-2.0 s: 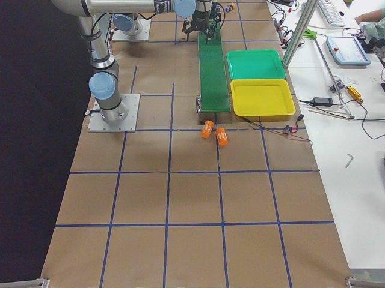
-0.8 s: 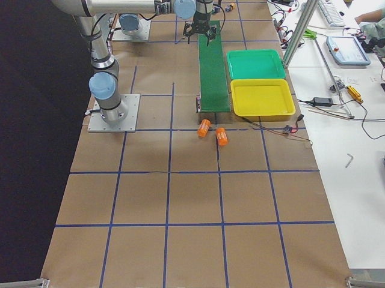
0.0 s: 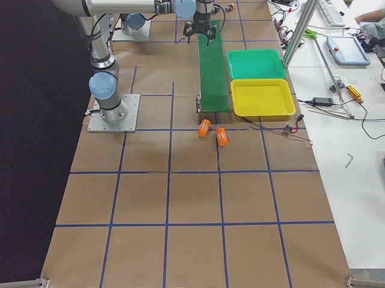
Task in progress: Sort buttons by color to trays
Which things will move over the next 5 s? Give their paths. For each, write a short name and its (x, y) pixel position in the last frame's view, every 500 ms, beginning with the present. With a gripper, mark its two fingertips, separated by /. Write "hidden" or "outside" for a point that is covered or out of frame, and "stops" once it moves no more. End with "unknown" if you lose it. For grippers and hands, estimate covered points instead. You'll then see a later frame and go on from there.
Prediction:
robot's left gripper: (212, 4)/(201, 5) (210, 8)/(199, 6) (207, 11)/(197, 8) (205, 14)/(195, 11) (204, 15)/(195, 12) (202, 13)/(199, 12) (205, 8)/(201, 8) (210, 13)/(206, 13) (209, 23)/(205, 22) (213, 21)/(202, 20) (214, 10)/(202, 9)

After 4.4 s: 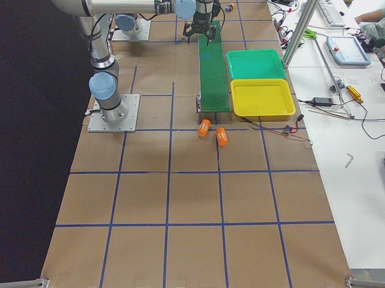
green push button: hidden hidden hidden (210, 43) (210, 47) (210, 52) (210, 57) (211, 61) (211, 67) (215, 71) (225, 67)
robot's left gripper: (211, 22)/(203, 22) (215, 13)/(202, 11) (215, 7)/(204, 5) (220, 7)/(210, 4) (222, 10)/(212, 6) (221, 12)/(215, 10) (219, 11)/(215, 9) (216, 8)/(212, 7) (212, 15)/(208, 15) (212, 24)/(207, 23) (217, 18)/(205, 18)
robot's right gripper: (189, 43)/(206, 46) (189, 43)/(206, 46) (189, 43)/(206, 45) (190, 43)/(207, 45) (203, 43)/(219, 42) (208, 46)/(222, 44) (204, 54)/(219, 52) (201, 64)/(216, 63) (204, 67)/(213, 67) (210, 70)/(215, 70) (226, 61)/(231, 59)

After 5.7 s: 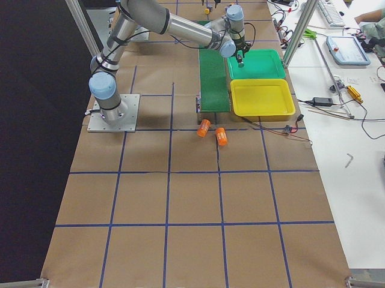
green push button: hidden hidden (212, 48) (212, 53) (213, 58) (213, 64) (214, 69) (215, 74) (226, 69) (239, 63) (251, 57)
yellow push button: (208, 10) hidden hidden hidden hidden hidden hidden hidden hidden hidden (208, 45)
robot's left gripper: (214, 9)/(203, 6) (216, 10)/(205, 7) (214, 12)/(207, 9) (212, 9)/(207, 8) (212, 9)/(207, 9) (211, 18)/(205, 18) (210, 23)/(203, 22) (218, 15)/(207, 13) (226, 7)/(216, 4) (230, 7)/(221, 4) (232, 10)/(223, 6)
robot's right gripper: (236, 58)/(242, 57) (229, 54)/(243, 50) (210, 52)/(226, 50) (207, 53)/(222, 52) (207, 55)/(222, 55) (205, 64)/(220, 64) (205, 69)/(217, 70) (211, 73)/(216, 73) (225, 63)/(231, 62) (243, 56)/(248, 54) (242, 54)/(254, 49)

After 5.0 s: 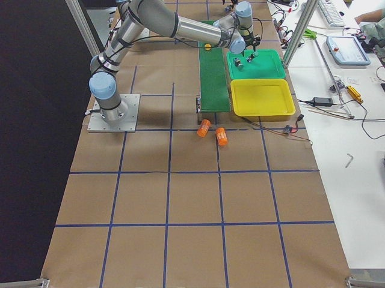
yellow push button: (208, 45) (208, 50) (209, 54) (209, 59) (209, 65) (210, 73) (212, 77) (220, 83) (231, 89) (243, 96) (244, 97)
yellow push button: (229, 8) hidden hidden hidden hidden hidden (208, 24) (209, 28) (209, 33) (210, 39) (210, 43)
robot's left gripper: (232, 10)/(224, 7) (231, 11)/(225, 9) (228, 8)/(223, 7) (219, 6)/(214, 5) (211, 14)/(206, 14) (211, 23)/(205, 23) (214, 21)/(203, 21) (210, 8)/(199, 11) outside/(194, 1) outside outside
robot's right gripper: (241, 54)/(253, 49) (228, 49)/(242, 45) (203, 50)/(219, 49) (203, 53)/(219, 51) (207, 63)/(222, 61) (205, 73)/(219, 72) (208, 79)/(216, 78) (217, 79)/(224, 78) (238, 79)/(245, 77) (240, 93)/(247, 91) (239, 86)/(254, 82)

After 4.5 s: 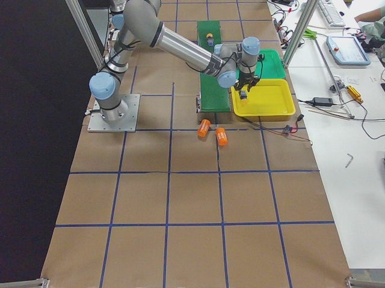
yellow push button: (210, 40) (210, 43) (211, 48) (212, 53) (212, 60) (213, 66) (218, 71) (233, 72) (244, 79) (253, 90) (259, 98)
robot's right gripper: (240, 93)/(248, 91) (238, 84)/(254, 81) (221, 60)/(237, 60) (209, 51)/(225, 53) (205, 56)/(219, 57) (205, 68)/(219, 67) (210, 76)/(220, 75) (225, 77)/(232, 76) (250, 83)/(257, 81) (256, 96)/(263, 94) (243, 85)/(259, 84)

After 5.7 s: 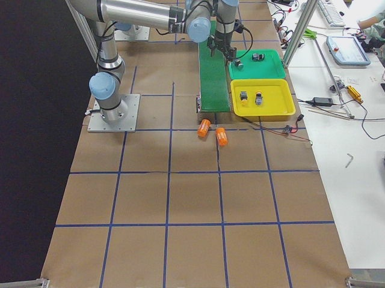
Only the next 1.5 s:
robot's right gripper: (213, 57)/(227, 65) (207, 45)/(213, 58) (207, 40)/(208, 52) (208, 37)/(209, 49)

